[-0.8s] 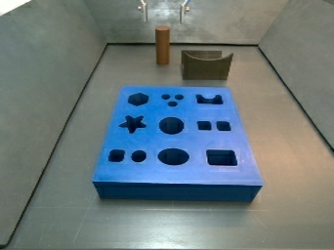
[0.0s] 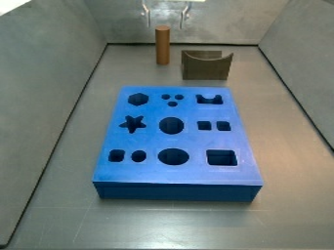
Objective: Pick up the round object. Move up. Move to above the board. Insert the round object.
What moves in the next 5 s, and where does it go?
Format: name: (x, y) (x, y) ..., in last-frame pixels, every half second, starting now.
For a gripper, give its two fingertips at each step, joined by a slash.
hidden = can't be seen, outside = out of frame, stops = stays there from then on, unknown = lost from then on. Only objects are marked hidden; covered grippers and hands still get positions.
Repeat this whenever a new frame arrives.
gripper: (181, 29)/(152, 29) (178, 41)/(150, 40) (170, 41)/(158, 41) stops

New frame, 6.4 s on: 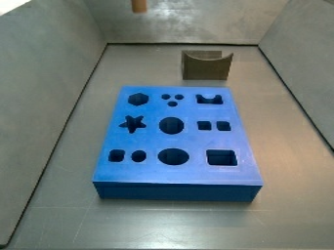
brown cylinder: (139, 2) hidden hidden hidden hidden hidden (146, 17) (159, 39) (162, 58) (171, 84) (174, 93)
gripper: outside outside outside outside outside outside (164, 14)/(140, 12) (175, 34)/(150, 31) (177, 54)/(152, 52) (189, 84)/(164, 82) (190, 88)/(165, 86)

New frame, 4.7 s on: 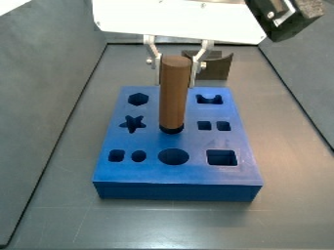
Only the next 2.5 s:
brown cylinder: (174, 92) (175, 94) (175, 98) (168, 100) (164, 115) (161, 134)
blue board with shaped holes: (176, 143) (176, 143) (176, 143) (171, 142) (167, 147) (166, 157)
gripper: (189, 86)/(164, 84) (190, 89)/(166, 87) (190, 93)/(167, 91) (182, 96)/(159, 94) (178, 112)/(155, 110) (175, 130)/(153, 129)

